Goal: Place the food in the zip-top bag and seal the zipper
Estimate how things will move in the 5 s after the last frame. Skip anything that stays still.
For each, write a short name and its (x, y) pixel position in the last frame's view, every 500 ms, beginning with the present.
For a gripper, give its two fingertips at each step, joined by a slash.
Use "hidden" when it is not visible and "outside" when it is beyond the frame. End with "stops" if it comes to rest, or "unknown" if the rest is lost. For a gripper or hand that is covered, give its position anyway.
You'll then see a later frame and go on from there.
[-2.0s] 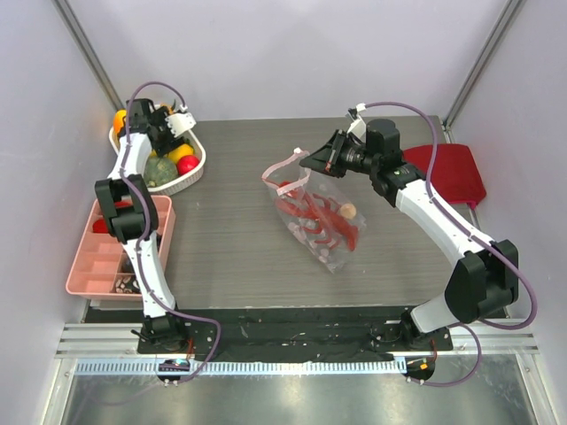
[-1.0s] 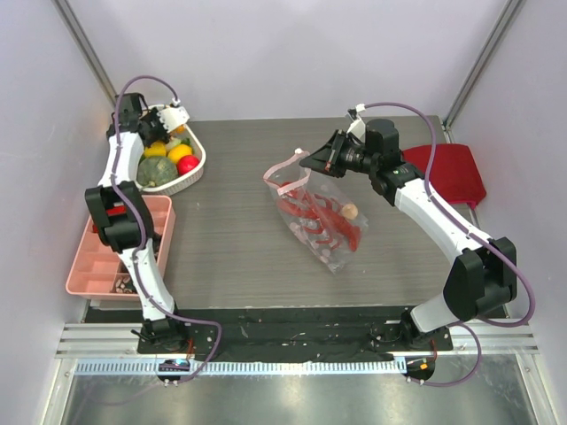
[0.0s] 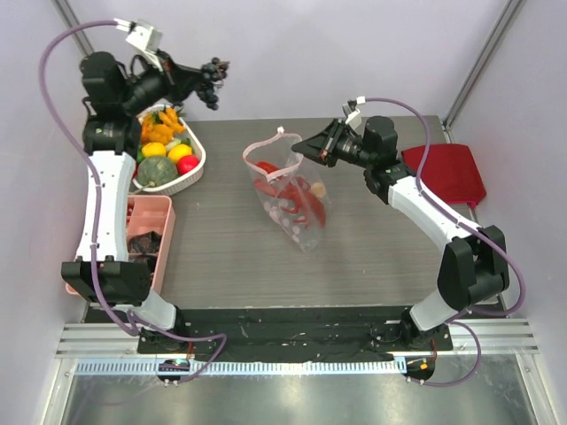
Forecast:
clear zip-top bag with pink zipper: (290, 188) (305, 198) (303, 198) (296, 186) (297, 187) (300, 190) (311, 194) stops
red toy lobster: (292, 193) (311, 202) (308, 199) (304, 193) (302, 194) (306, 195) (320, 198) stops
small beige round food: (318, 189) (334, 192) (330, 189) (328, 183) (329, 189) (332, 190) (344, 192) stops
bunch of dark grapes: (212, 83) (272, 137) (285, 157) (279, 171) (277, 178) (278, 182) (285, 187) stops
orange ginger root: (160, 127) (160, 127) (160, 127) hidden (160, 127) (160, 127) (160, 127) (160, 127) hidden hidden (187, 76)
robot's left gripper: (205, 74)/(205, 74) (269, 131)/(270, 131) (283, 155)/(283, 155) (255, 131)/(277, 141) (150, 112)/(178, 114) (143, 122)/(168, 124) (156, 114)/(178, 129) (159, 121)/(178, 139) (162, 122)/(177, 135) (157, 110)/(172, 122) (173, 75)/(192, 83)

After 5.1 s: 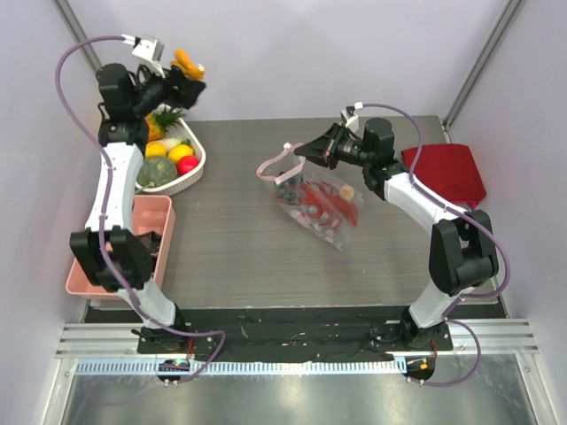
clear zip-top bag with pink zipper: (313, 195) (290, 175) (294, 178) (301, 173) (300, 164) (298, 154) (292, 180) (302, 166) (288, 167) (294, 165) (284, 172)
red toy lobster: (322, 198) (295, 181) (296, 180) (306, 174) (306, 166) (299, 157) (292, 187) (305, 172) (293, 178) (300, 175) (282, 182)
small beige round food: (347, 192) (323, 178) (325, 176) (333, 165) (327, 153) (321, 139) (322, 181) (330, 154) (321, 170) (328, 162) (302, 173)
bunch of dark grapes: (288, 189) (272, 163) (269, 164) (272, 164) (269, 163) (273, 158) (270, 170) (281, 169) (270, 170) (275, 171) (268, 181)
orange ginger root: (187, 76) (241, 107) (259, 118) (269, 128) (269, 132) (266, 138) (270, 122) (275, 138) (269, 138) (272, 140) (270, 154)
robot's left gripper: (186, 76)/(204, 83) (250, 110)/(262, 110) (270, 121)/(279, 113) (274, 133)/(281, 122) (267, 135)/(285, 131) (261, 139)/(278, 146) (270, 121)/(280, 130) (268, 137)/(282, 142) (217, 110)/(232, 112) (233, 144)/(245, 143) (242, 152)/(242, 152)
robot's right gripper: (296, 151)/(296, 151) (291, 127)/(291, 127) (284, 121)/(284, 121) (284, 114)/(284, 114) (284, 110)/(284, 110) (283, 112)/(283, 112) (281, 118)/(281, 118) (281, 118)/(281, 118) (282, 117)/(282, 117) (281, 117)/(281, 117) (285, 151)/(285, 151)

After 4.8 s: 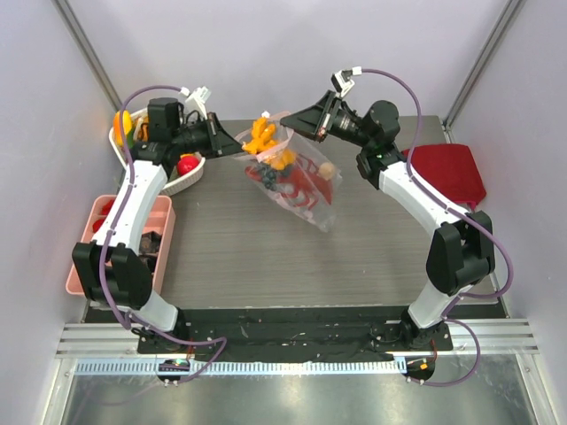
clear zip-top bag with pink zipper: (293, 170) (274, 174) (265, 179) (269, 183) (271, 183) (271, 183) (268, 182) (266, 183) (264, 186) stops
red toy lobster: (297, 182) (267, 183) (253, 183) (265, 183) (274, 182) (271, 182) (269, 182) (267, 180) (261, 178) stops
small beige round food: (326, 171) (278, 176) (250, 184) (255, 191) (258, 190) (261, 193) hidden hidden hidden hidden hidden
bunch of dark grapes: (273, 174) (263, 187) (257, 206) (257, 225) (263, 226) (268, 226) (268, 226) (270, 225) (273, 226) stops
orange ginger root: (269, 143) (271, 164) (275, 187) (281, 204) (286, 207) (286, 205) (284, 204) stops
green chili pepper: (134, 144) (134, 144) (134, 144) (134, 144) (134, 144) (134, 144) (133, 143) (132, 110) (188, 97) (249, 142) (257, 181)
robot's left gripper: (243, 148)/(243, 148) (249, 158)/(249, 158) (247, 155)/(247, 155) (191, 134)/(213, 130) (122, 128)/(143, 121) (122, 143)/(135, 138) (130, 153)/(140, 149) (120, 122)/(128, 118) (188, 87)/(197, 87) (255, 146)/(262, 149) (228, 141)/(252, 146)
robot's right gripper: (281, 122)/(281, 122) (293, 167)/(293, 167) (302, 162)/(302, 162) (299, 169)/(299, 169) (291, 162)/(291, 162) (285, 161)/(285, 161) (280, 158)/(280, 158) (278, 155)/(278, 155) (269, 154)/(269, 154) stops

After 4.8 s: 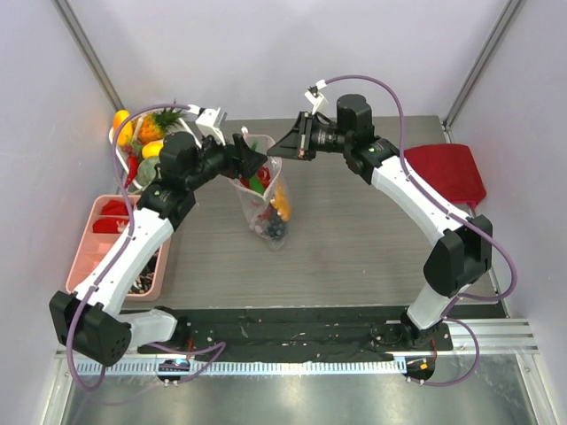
green chili pepper: (254, 172) (259, 190) (263, 205) (264, 207) (265, 207) (265, 207) (266, 208) (270, 213) stops
yellow mango: (122, 127) hidden (122, 127) (124, 127) (125, 128) (123, 126) (115, 107) (139, 88) (201, 100) (260, 152) (265, 185)
robot's left gripper: (247, 150)/(266, 155) (162, 101)/(190, 99) (121, 126)/(141, 119) (107, 119)/(126, 113) (110, 126)/(129, 122) (109, 122)/(126, 118) (103, 103)/(121, 100) (127, 98)/(145, 94) (193, 74)/(210, 76) (258, 146)/(271, 146) (237, 144)/(261, 145)

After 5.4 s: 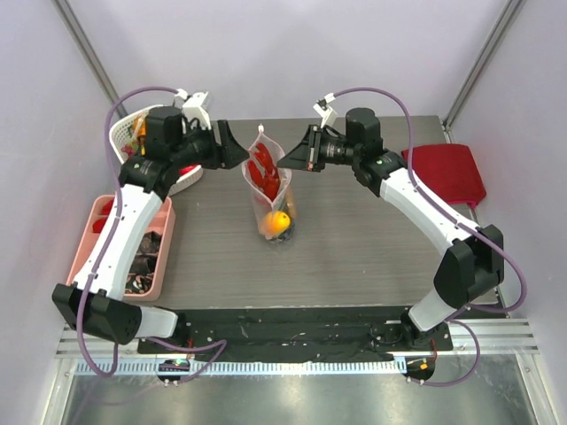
clear zip-top bag with pink zipper: (269, 188) (265, 197) (268, 204) (267, 207) (268, 208) (270, 207) (273, 204) (276, 206) (276, 207) stops
red toy lobster: (264, 174) (260, 185) (276, 194) (278, 198) (277, 200) (279, 197) (281, 194) (284, 200) (284, 204) (285, 208) (287, 211)
small beige round food: hidden (287, 192) (298, 202) (300, 205) (301, 205) (301, 204) (309, 223) (312, 235) stops
bunch of dark grapes: (281, 233) (276, 244) (271, 247) (270, 248) (269, 248) (270, 247) (272, 241) stops
orange ginger root: (290, 206) (288, 213) (292, 221) (292, 223) (293, 223) (294, 222) (296, 226) (297, 234) stops
green chili pepper: (276, 215) (278, 224) (277, 228) (277, 229) (277, 229) (278, 229) (278, 228) (278, 231) stops
yellow mango: (276, 223) (267, 233) (259, 234) (257, 234) (257, 235) (259, 234) (260, 225) stops
robot's left gripper: (230, 152)/(248, 153) (258, 158)/(258, 158) (274, 168)/(274, 168) (269, 169)/(269, 169) (273, 170)/(273, 170) (285, 169)/(285, 169) (285, 162)/(285, 162) (263, 149)/(265, 153) (280, 168)/(280, 168) (280, 192)/(279, 198) (293, 189)/(290, 202)
robot's right gripper: (278, 165)/(278, 165) (267, 180)/(267, 180) (286, 178)/(295, 170) (306, 173)/(314, 161) (289, 165)/(292, 155) (288, 167)/(290, 161) (296, 170)/(296, 170) (304, 183)/(304, 183) (306, 186)/(306, 186) stops

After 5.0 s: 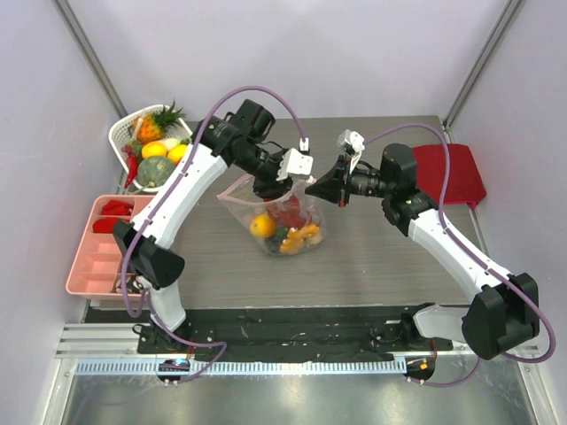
small beige round food: (314, 237) (321, 227) (324, 229) (327, 230) (327, 236) (328, 239) (328, 239) (328, 239) (328, 239) (327, 241) (323, 242)
bunch of dark grapes: (275, 243) (280, 239) (283, 246) (288, 252) (287, 253) (286, 253) (286, 253) (286, 253) (286, 253) (283, 251) (278, 250)
orange ginger root: (299, 237) (304, 233) (305, 236) (310, 236) (311, 240) (312, 242) (312, 242) (312, 242) (312, 242) (311, 241) (307, 242)
green chili pepper: (280, 235) (285, 230) (287, 236) (291, 242) (291, 242) (291, 242) (291, 242) (291, 242) (291, 241) (289, 239) (285, 239)
yellow mango: (262, 226) (268, 224) (269, 234) (275, 241) (273, 240) (272, 240) (272, 241) (272, 241) (272, 240) (270, 236) (266, 234)
robot's left gripper: (292, 188)/(289, 202) (295, 204)/(295, 205) (284, 192)/(284, 193) (275, 194)/(276, 199) (259, 182)/(260, 188) (266, 181)/(267, 192) (310, 170)/(310, 187) (318, 186)/(318, 187) (295, 187)/(295, 189) (247, 191)/(248, 193) (227, 193)/(227, 196)
robot's right gripper: (306, 189)/(306, 189) (307, 191)/(307, 191) (308, 191)/(308, 191) (310, 194)/(310, 194) (310, 194)/(310, 194) (310, 194)/(310, 194) (310, 195)/(310, 195) (311, 194)/(311, 194) (313, 193)/(313, 193) (321, 186)/(321, 186) (323, 188)/(323, 188)

